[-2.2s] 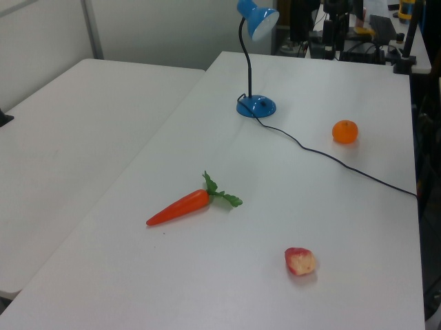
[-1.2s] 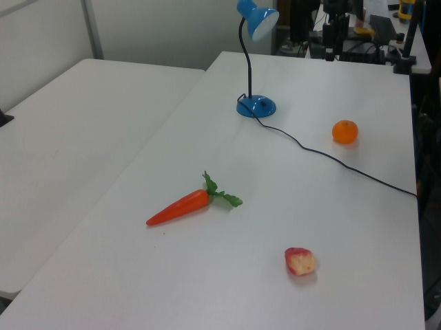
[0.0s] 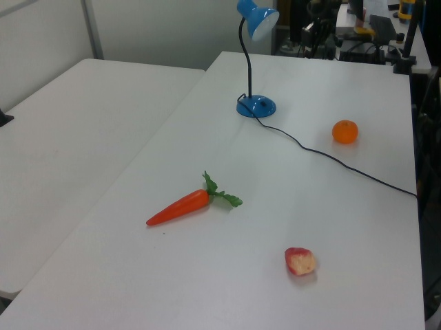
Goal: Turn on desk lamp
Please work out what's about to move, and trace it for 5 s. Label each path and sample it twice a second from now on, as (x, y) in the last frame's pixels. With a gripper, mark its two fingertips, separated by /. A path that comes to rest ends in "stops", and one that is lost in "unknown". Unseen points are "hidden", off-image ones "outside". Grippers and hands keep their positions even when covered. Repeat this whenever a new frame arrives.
gripper: (311, 57)/(308, 58) (296, 72)/(293, 73) (282, 90)/(280, 90) (271, 95)/(268, 96) (265, 92)/(262, 92) (263, 96)/(260, 96) (263, 97)/(261, 98) (263, 102)/(263, 102) (263, 103)/(263, 103) (262, 97)/(262, 97) (262, 98)/(262, 98)

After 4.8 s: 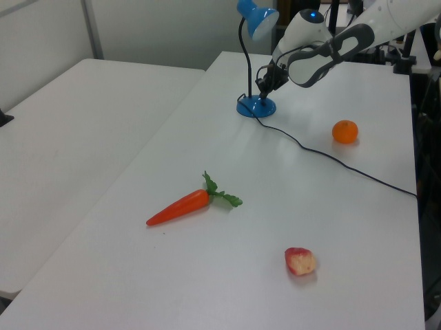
gripper: (262, 97)/(262, 97) (263, 98)/(262, 98) (262, 98)/(262, 98) (262, 99)/(262, 99) (262, 100)/(262, 100) (262, 100)/(262, 100) (261, 100)/(261, 100) (262, 95)/(262, 95) (275, 87)/(275, 87) (304, 83)/(302, 84) (325, 65)/(317, 71)

